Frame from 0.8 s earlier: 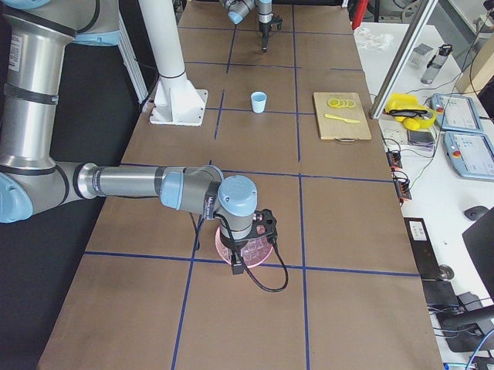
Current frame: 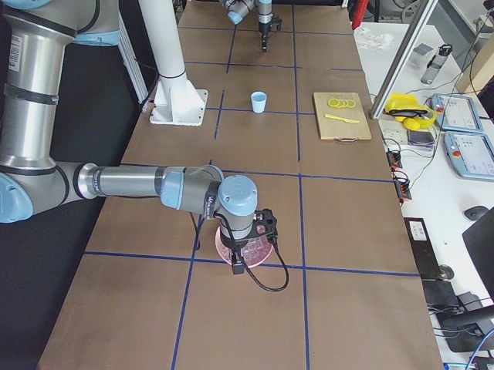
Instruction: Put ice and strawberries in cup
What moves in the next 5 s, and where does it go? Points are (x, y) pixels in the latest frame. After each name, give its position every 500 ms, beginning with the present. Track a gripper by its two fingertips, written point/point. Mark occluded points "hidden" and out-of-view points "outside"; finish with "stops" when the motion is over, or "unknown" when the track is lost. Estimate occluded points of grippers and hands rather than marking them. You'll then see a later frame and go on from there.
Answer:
red strawberry: (264, 51) (264, 48) (265, 45) (264, 58) (262, 76) (261, 89) (259, 96) hidden hidden hidden hidden
right gripper: (264, 52)/(265, 49) (264, 49)/(265, 46) (265, 46)/(265, 43) (264, 60)/(264, 57) (263, 78)/(262, 75) (262, 91)/(260, 88) (260, 93)/(260, 90) (262, 70)/(262, 67) (264, 46)/(264, 43) (266, 25)/(266, 22) outside

